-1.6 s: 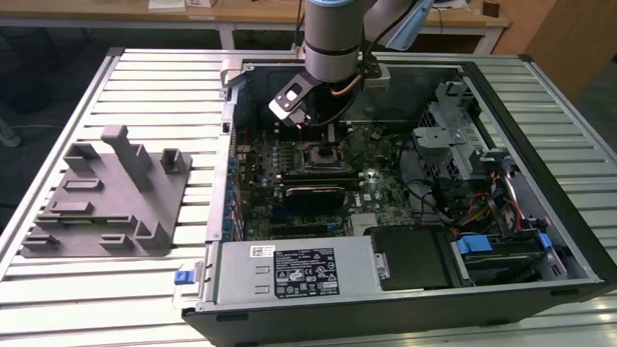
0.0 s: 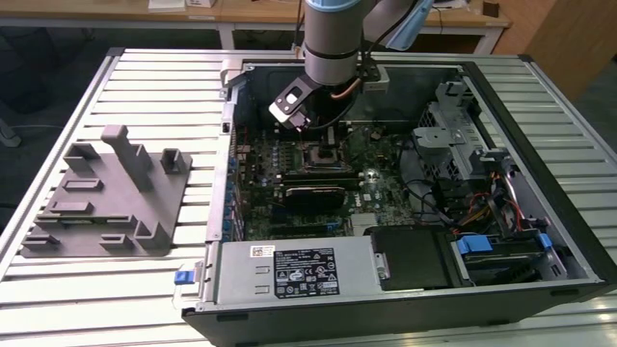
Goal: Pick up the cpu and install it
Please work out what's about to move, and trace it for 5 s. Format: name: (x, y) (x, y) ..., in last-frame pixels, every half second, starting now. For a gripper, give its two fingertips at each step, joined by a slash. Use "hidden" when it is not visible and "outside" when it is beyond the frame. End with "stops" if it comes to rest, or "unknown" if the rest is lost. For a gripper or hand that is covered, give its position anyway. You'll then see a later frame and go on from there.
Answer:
gripper: (324, 155)/(324, 155) (324, 155)/(324, 155) (324, 156)/(324, 155) (324, 156)/(324, 155) (324, 153)/(324, 153) (325, 149)/(325, 149) (326, 144)/(326, 144) stops

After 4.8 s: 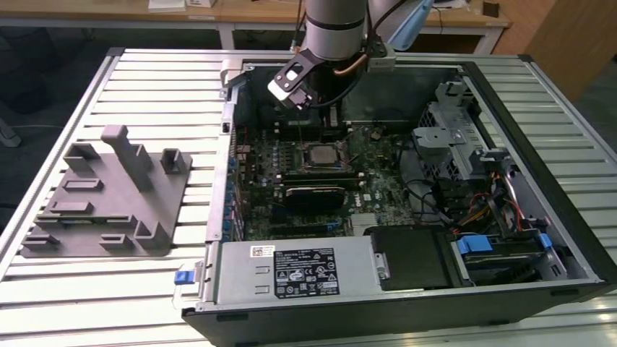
gripper: (326, 141)/(326, 140) (326, 139)/(326, 139) (327, 136)/(327, 136) (327, 134)/(327, 133) (327, 133)/(327, 133) (329, 133)/(329, 133) (334, 133)/(334, 133) (340, 133)/(340, 133) (345, 133)/(345, 133) (349, 133)/(349, 133) (354, 133)/(354, 132)

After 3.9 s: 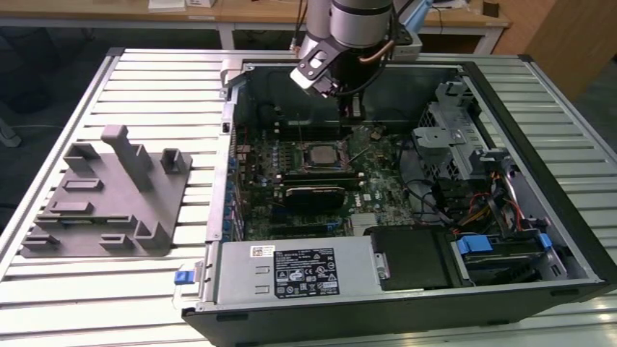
gripper: (344, 133)/(344, 133) (348, 133)/(348, 133) (354, 133)/(353, 132) (359, 132)/(359, 132) (365, 132)/(365, 132) (370, 132)/(370, 132) (375, 132)/(375, 132) (377, 134)/(377, 133) stops

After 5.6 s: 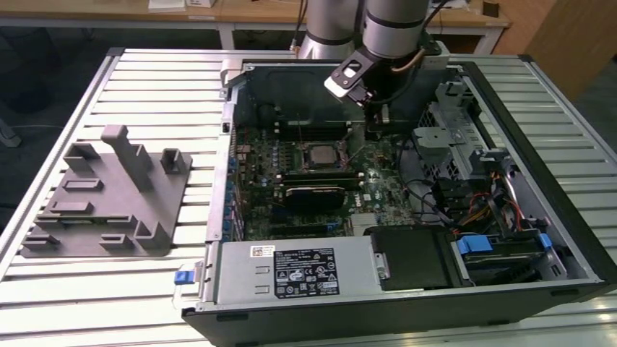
metal CPU socket cover frame: (353, 144) (346, 142) (337, 141) (328, 151) (324, 155) stops
gripper: (369, 138)/(369, 137) (359, 138)/(359, 137) (347, 138)/(347, 137) (337, 138)/(337, 137) (337, 138)/(337, 137) (331, 138)/(331, 138) stops

